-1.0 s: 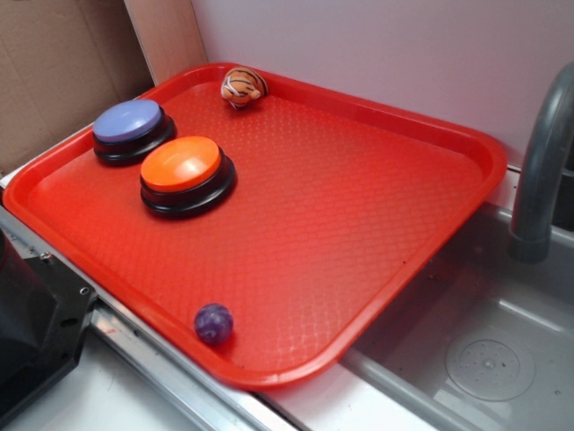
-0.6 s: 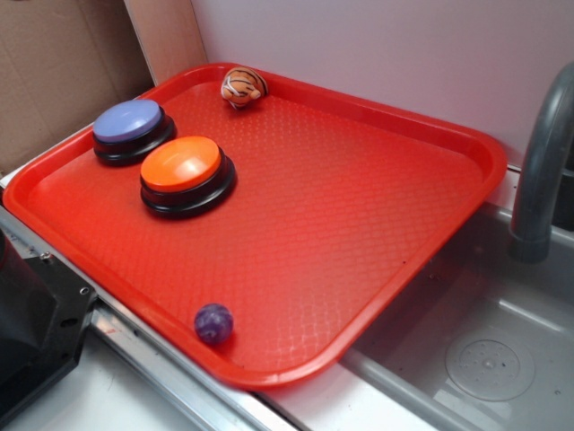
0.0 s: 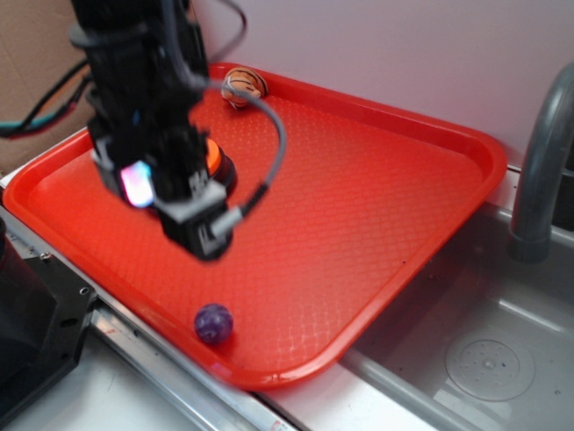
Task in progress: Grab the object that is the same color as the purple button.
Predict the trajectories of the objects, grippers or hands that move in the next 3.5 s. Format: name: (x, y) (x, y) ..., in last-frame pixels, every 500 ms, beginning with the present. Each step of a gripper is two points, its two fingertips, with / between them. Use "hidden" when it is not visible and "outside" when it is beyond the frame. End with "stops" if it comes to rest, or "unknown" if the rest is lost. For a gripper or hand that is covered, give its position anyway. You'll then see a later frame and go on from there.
purple ball: (213, 324) (213, 324) (213, 324) (243, 329) (249, 330) (208, 309) (135, 191) (89, 109)
robot's right gripper: (145, 200)/(197, 237) (163, 247)/(215, 291) (126, 291)/(182, 329) (227, 332)/(284, 372) (241, 339)/(290, 379) (218, 339)/(249, 370) (153, 207)/(181, 232) (98, 104)/(128, 118)

